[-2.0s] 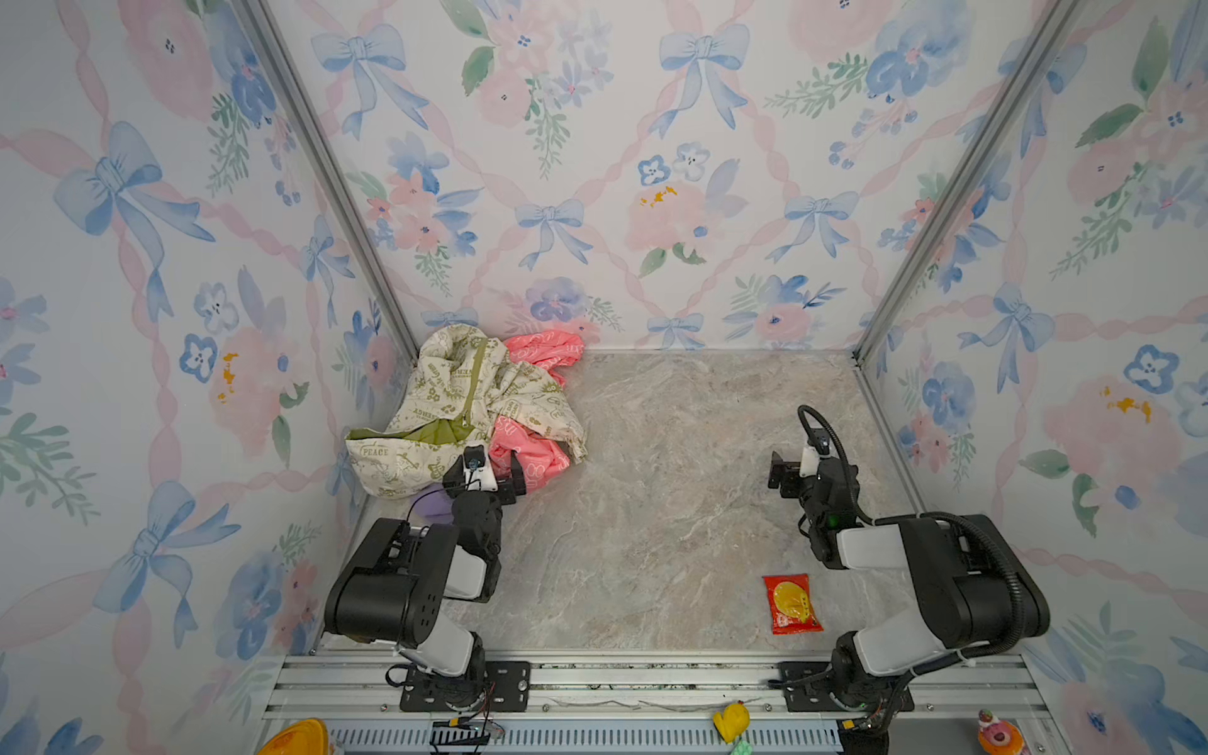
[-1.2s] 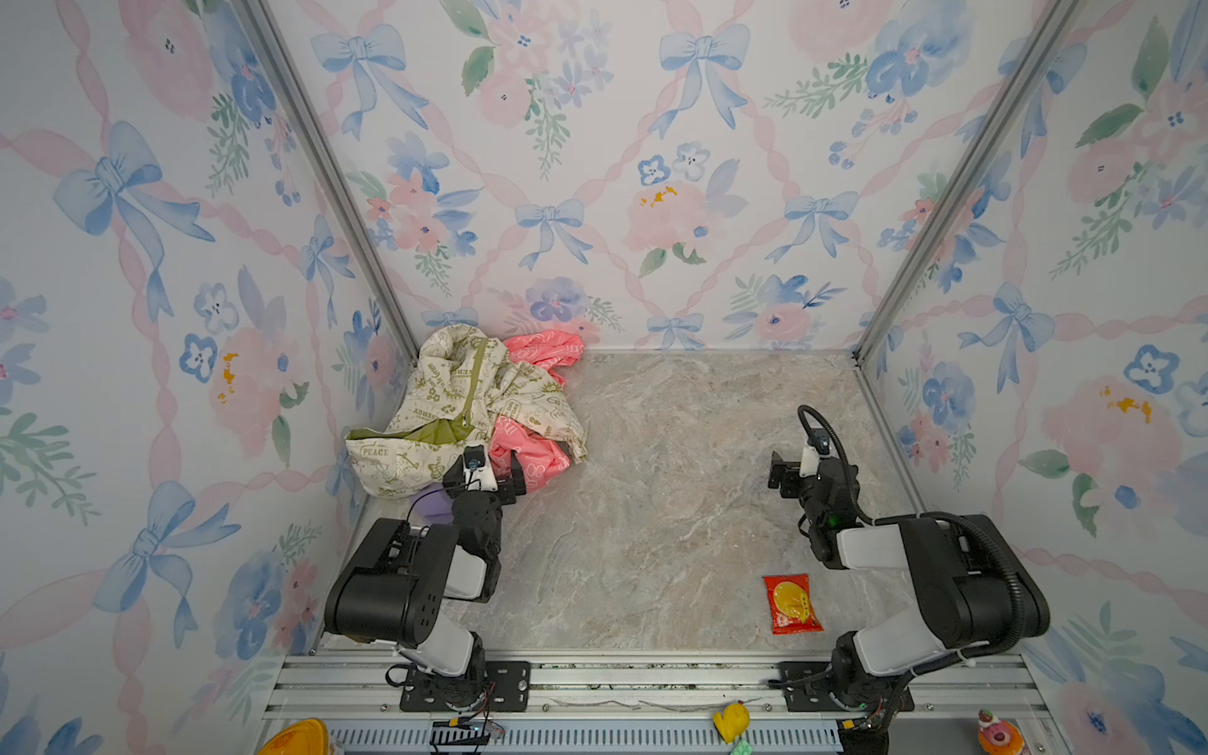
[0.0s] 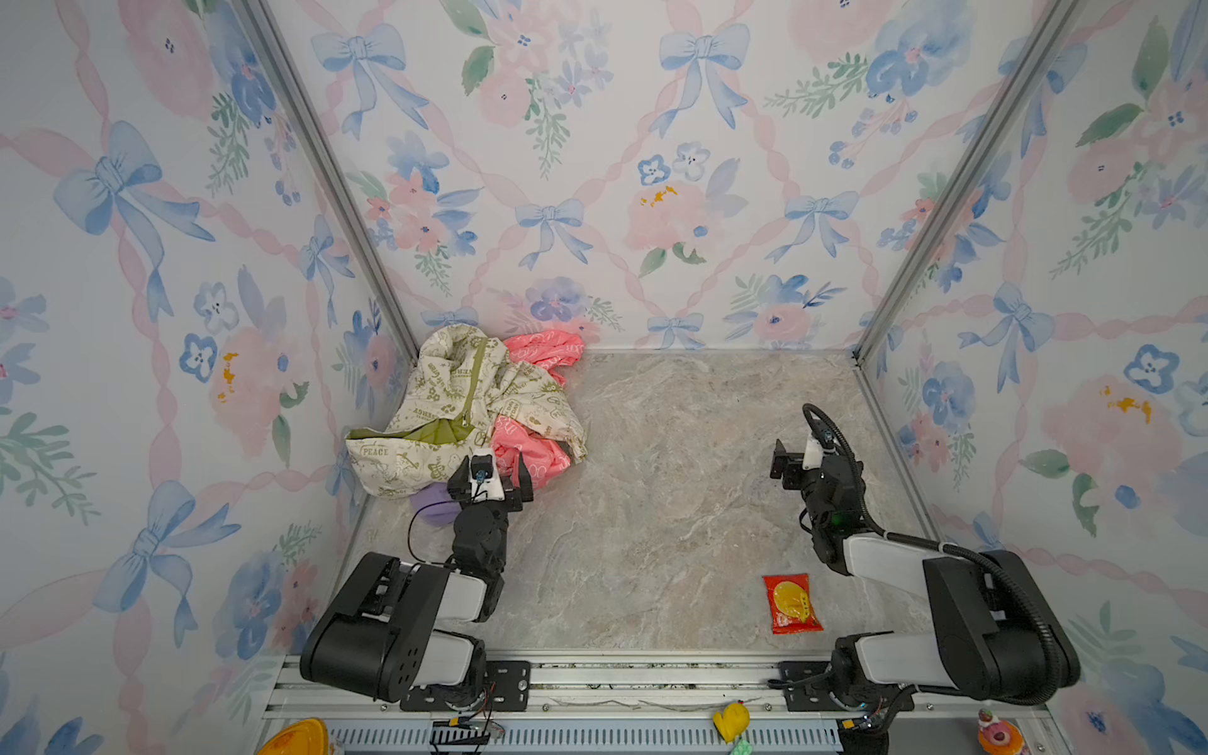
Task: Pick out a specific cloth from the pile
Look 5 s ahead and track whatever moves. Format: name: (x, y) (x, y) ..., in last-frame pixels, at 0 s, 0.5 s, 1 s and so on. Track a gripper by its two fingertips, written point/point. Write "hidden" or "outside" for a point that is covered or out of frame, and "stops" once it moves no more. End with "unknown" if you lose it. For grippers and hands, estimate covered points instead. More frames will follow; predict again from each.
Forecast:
purple cloth: (449, 496) (449, 496) (449, 496) (449, 496) (449, 496) (450, 496) (453, 495) (466, 481) (483, 464) stops
robot's left gripper: (471, 458)/(522, 456) (453, 467)/(505, 451) (435, 505)/(477, 471) (440, 533)/(474, 493) (444, 525)/(467, 493) (456, 516)/(469, 497) (467, 499)/(468, 498) (465, 472)/(466, 471) (466, 429)/(467, 428) (473, 405)/(474, 404) (454, 353)/(455, 352)
robot's right gripper: (778, 442)/(826, 443) (745, 438)/(796, 429) (685, 467)/(729, 441) (679, 481)/(721, 454) stops

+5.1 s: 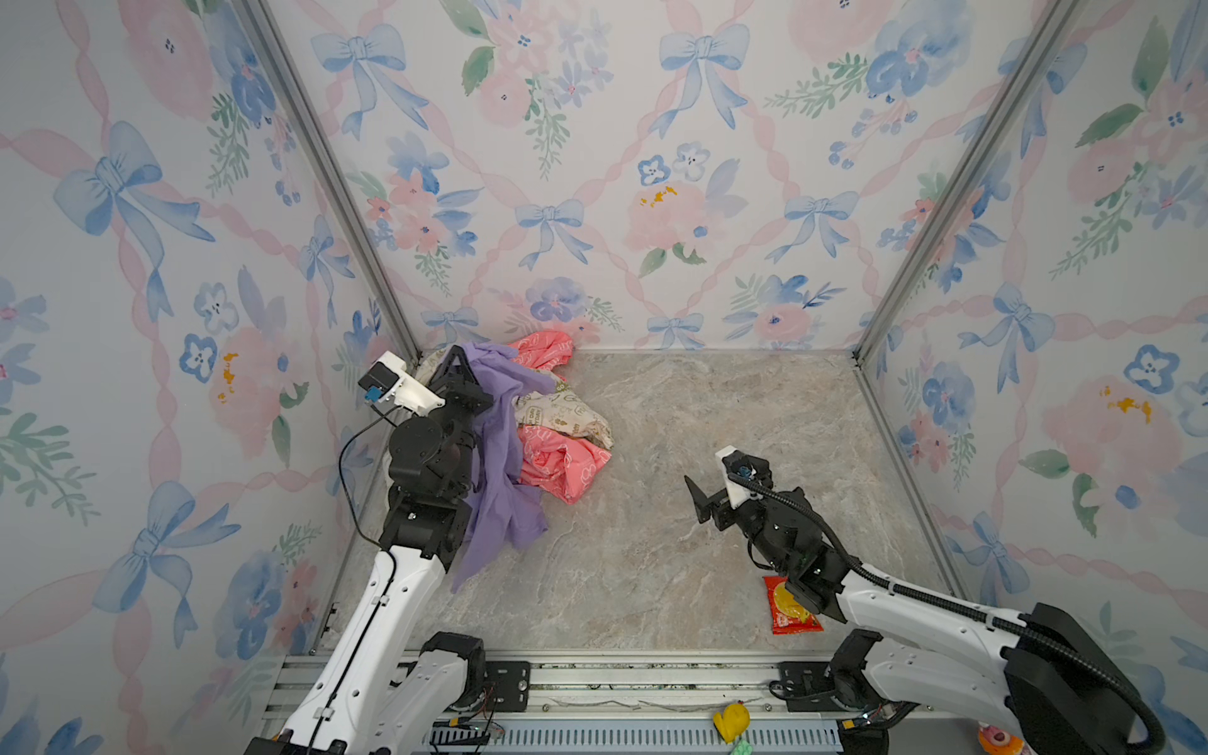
purple cloth: (491, 462) (509, 451) (552, 465) (562, 496) (566, 493) (566, 493) (567, 493) (570, 493) (585, 494) (599, 504) (607, 515)
robot's left gripper: (456, 350)/(458, 349) (481, 334)/(482, 333) (594, 370)/(596, 370) (599, 425)/(641, 441) (502, 459)/(553, 448) (505, 480)/(549, 469) (532, 482)/(543, 480) (540, 459)/(542, 459) (568, 446)/(569, 446) (625, 481)/(627, 482) (647, 502)/(648, 503)
robot's right gripper: (686, 478)/(730, 452) (685, 479)/(729, 453) (685, 479)/(729, 453) (686, 478)/(731, 453) (686, 478)/(730, 453) (686, 478)/(730, 453) (686, 479)/(730, 453) (685, 480)/(729, 454) (675, 489)/(715, 458) (646, 520)/(675, 480) (646, 518)/(668, 484)

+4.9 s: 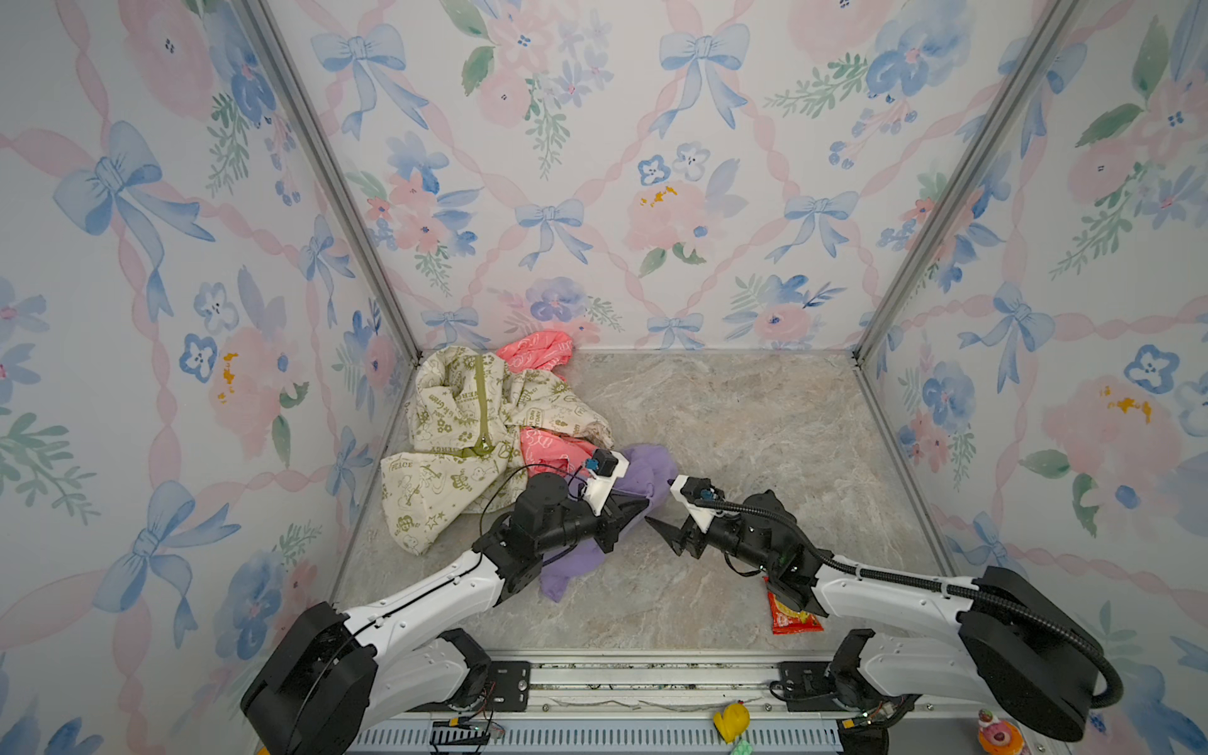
purple cloth: (606, 515) (610, 516) (623, 516) (684, 512) (723, 479) (757, 425) (799, 380) (777, 417) (774, 430) stops
robot's left gripper: (646, 502)/(647, 503) (652, 504)/(653, 506) (615, 463)/(647, 487) (581, 458)/(626, 480) (564, 463)/(610, 483) (522, 472)/(572, 482) (525, 477)/(575, 484) (522, 477)/(572, 483) (521, 478)/(571, 482) (516, 479)/(566, 482) (493, 479)/(544, 474)
robot's right gripper: (646, 518)/(668, 484) (654, 505)/(660, 495) (682, 478)/(684, 477) (758, 446)/(760, 446) (786, 390)/(787, 391) (809, 316)/(811, 316) (857, 268)/(860, 269) (813, 358)/(816, 359) (801, 432)/(810, 439) (802, 423)/(822, 444) (850, 396)/(883, 427)

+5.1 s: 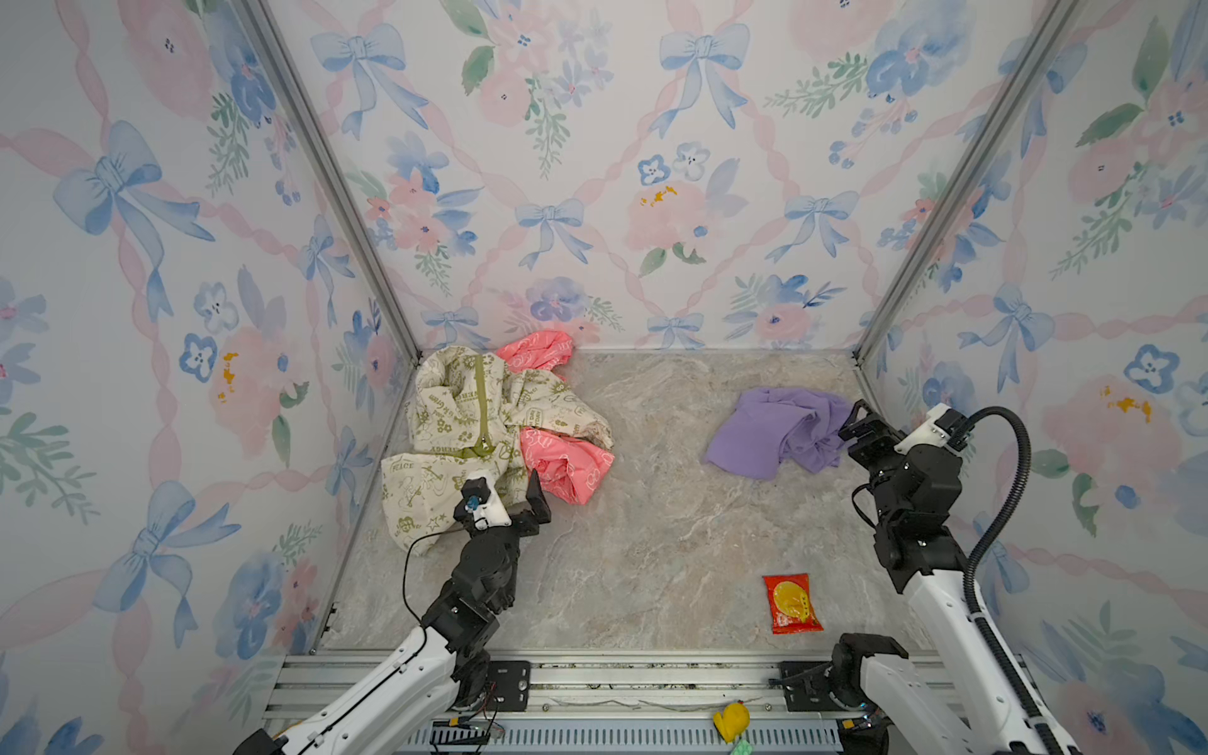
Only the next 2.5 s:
robot's left gripper: (483, 479)/(535, 472) (456, 482)/(509, 471) (460, 466)/(513, 460) (475, 478)/(525, 479) (463, 453)/(512, 448) (466, 458)/(515, 453)
robot's right gripper: (859, 402)/(896, 433) (860, 448)/(906, 476) (808, 474)/(859, 486) (762, 454)/(810, 449) (777, 453)/(824, 454) (780, 452)/(826, 455)

